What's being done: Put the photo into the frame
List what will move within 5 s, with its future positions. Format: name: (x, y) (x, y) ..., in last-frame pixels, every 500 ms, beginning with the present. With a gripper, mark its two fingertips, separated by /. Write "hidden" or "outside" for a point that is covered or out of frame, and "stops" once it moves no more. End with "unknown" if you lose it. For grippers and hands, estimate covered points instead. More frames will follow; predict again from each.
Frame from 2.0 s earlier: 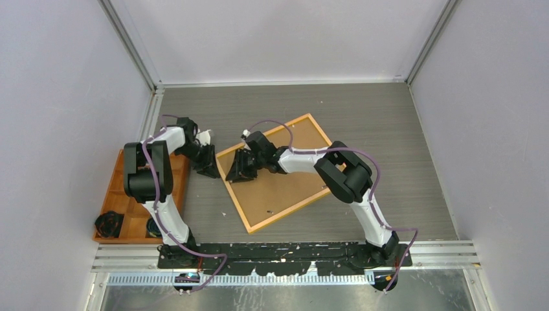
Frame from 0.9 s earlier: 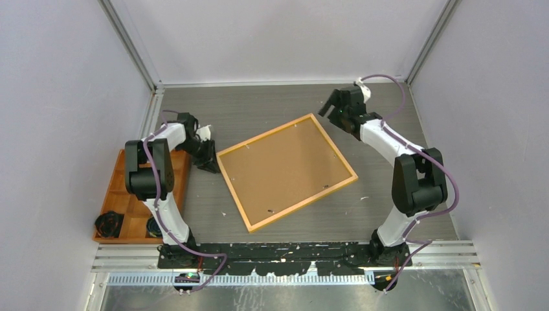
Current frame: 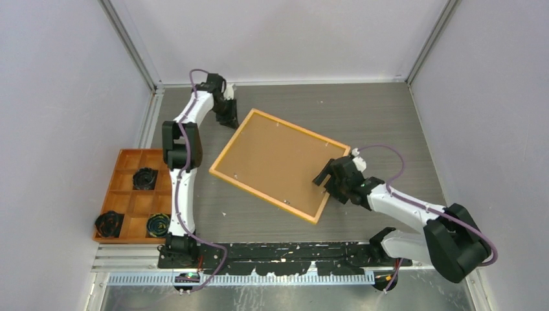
yellow wooden picture frame: (281, 162) (305, 180) (305, 180) (305, 180) (305, 180) (305, 179) stops
robot's left gripper: (236, 128)/(240, 127) (265, 131)/(272, 131) (224, 146)/(234, 145) (235, 169)/(245, 166) (238, 169)/(245, 166) (238, 166)/(242, 165) (236, 162)/(240, 161) stops
robot's right gripper: (314, 181)/(330, 194) (323, 211)/(343, 222) (293, 187)/(313, 195) (247, 167)/(262, 172) (246, 169)/(258, 173) (247, 168)/(257, 172) (249, 164)/(258, 168) (247, 163)/(254, 167) stops

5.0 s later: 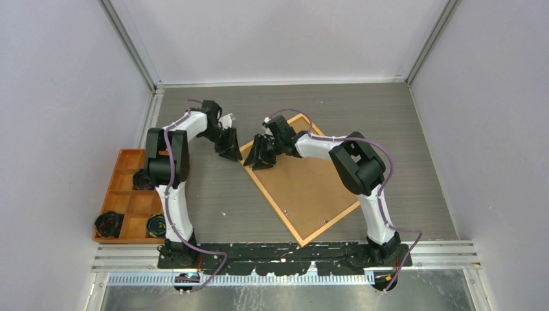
yellow wooden picture frame: (304, 175) (297, 162) (296, 161) (296, 161) (296, 161) (295, 161) (294, 161) (293, 161) (293, 164) stops
robot's left gripper: (237, 160)/(241, 158) (233, 134)/(239, 133) (234, 159)/(246, 156) (246, 166)/(252, 165) stops
robot's right gripper: (246, 164)/(253, 168) (289, 137)/(301, 146) (267, 173)/(277, 177) (261, 183)/(269, 185) (260, 184)/(267, 186) (260, 185)/(266, 186) (255, 184)/(261, 186) (254, 184)/(261, 186) (252, 184)/(258, 186) (248, 186)/(254, 187) (257, 186)/(264, 187)

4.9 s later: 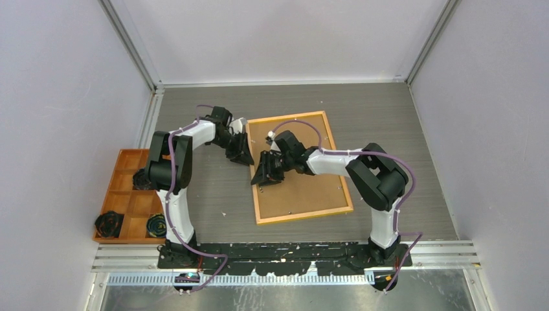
yellow wooden picture frame: (296, 166) (296, 166) (296, 166) (296, 166) (296, 166) (296, 166) (296, 166) (284, 164) (237, 153) (228, 145) (239, 142)
robot's left gripper: (250, 164)/(254, 163) (250, 164)/(254, 163) (250, 164)/(254, 163) (250, 164)/(254, 163) (235, 154)/(251, 148) (196, 142)/(212, 133) (199, 158)/(214, 149) (196, 158)/(212, 150) (177, 155)/(192, 145) (176, 141)/(190, 130) (202, 117)/(217, 111)
robot's right gripper: (253, 183)/(259, 184) (259, 187)/(265, 189) (254, 190)/(260, 192) (252, 190)/(257, 192) (253, 177)/(263, 178) (251, 168)/(262, 166) (249, 165)/(256, 164) (247, 163)/(251, 163) (212, 138)/(216, 139) (205, 114)/(207, 116) (230, 105)/(231, 108)

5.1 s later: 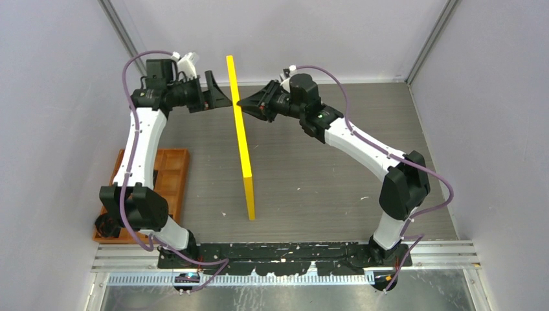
yellow wooden picture frame: (242, 142) (253, 141) (264, 143) (265, 155) (268, 163) (271, 171) (274, 172) (277, 173) (281, 174) stops
robot's left gripper: (215, 106)/(231, 103) (225, 107)/(244, 104) (216, 122)/(235, 121) (200, 148)/(219, 151) (195, 155)/(214, 161) (200, 159)/(218, 167) (204, 161)/(222, 170) (215, 161)/(233, 172) (195, 139)/(215, 142) (192, 148)/(213, 149) (189, 149)/(211, 149)
robot's right gripper: (239, 105)/(240, 108) (247, 108)/(254, 117) (271, 118)/(277, 121) (294, 143)/(299, 145) (303, 168)/(309, 171) (308, 176)/(313, 178) (312, 174)/(318, 177) (319, 168)/(340, 179) (368, 140)/(389, 154) (379, 152)/(400, 165) (368, 144)/(391, 154)

